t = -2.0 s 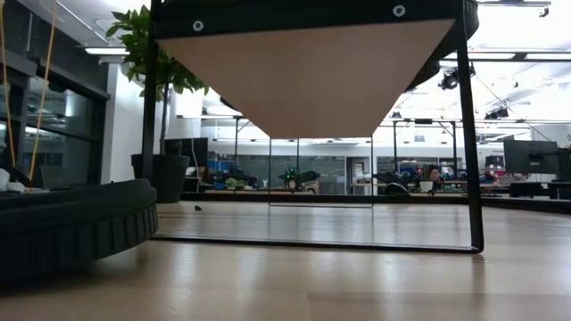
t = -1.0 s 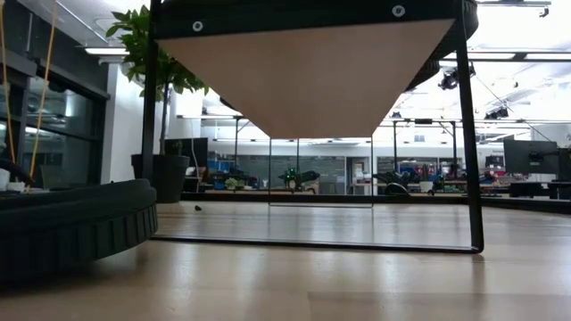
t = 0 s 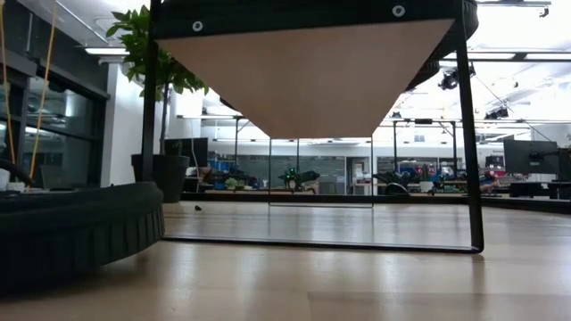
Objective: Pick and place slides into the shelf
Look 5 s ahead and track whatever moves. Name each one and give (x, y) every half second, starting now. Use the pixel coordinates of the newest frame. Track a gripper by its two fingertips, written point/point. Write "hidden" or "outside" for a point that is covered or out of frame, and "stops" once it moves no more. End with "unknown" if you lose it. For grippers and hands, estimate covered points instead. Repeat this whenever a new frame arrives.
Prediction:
black slide sandal: (70, 233) (71, 230) (107, 245) (137, 221) (146, 192) (140, 169) (176, 64) hidden hidden hidden hidden

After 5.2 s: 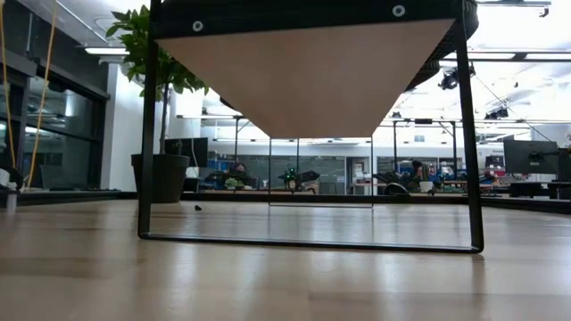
left gripper: outside outside outside outside outside (281, 94)/(281, 98) (280, 94)/(280, 101) (279, 94)/(279, 104) (278, 94)/(278, 107) (268, 81)/(268, 98) (242, 46)/(242, 63)

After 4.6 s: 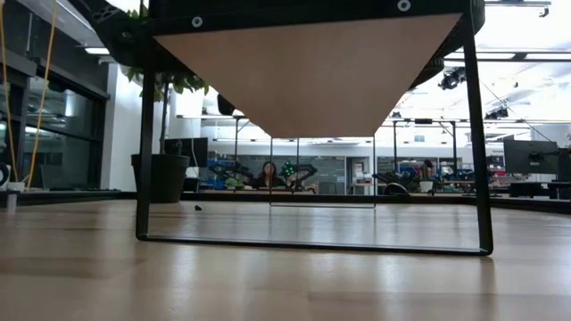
left gripper: (266, 78)/(266, 96) (236, 37)/(236, 55) outside outside outside (183, 18)/(177, 32) (179, 24)/(172, 38) (173, 35)/(164, 49) (167, 43)/(157, 56) (162, 48)/(153, 59) (157, 53)/(148, 61)
right gripper: outside outside outside outside outside outside outside outside (439, 39)/(464, 58) (440, 45)/(465, 63) (441, 50)/(465, 69)

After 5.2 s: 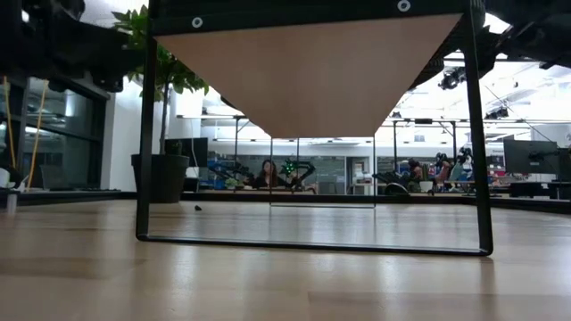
left gripper: (155, 55)/(146, 62) (152, 67)/(144, 73) (149, 78)/(142, 84) (145, 89)/(139, 95) stops
right gripper: (441, 52)/(466, 71) (443, 69)/(468, 86) (444, 87)/(470, 101) (446, 104)/(473, 116) (449, 115)/(476, 124) stops

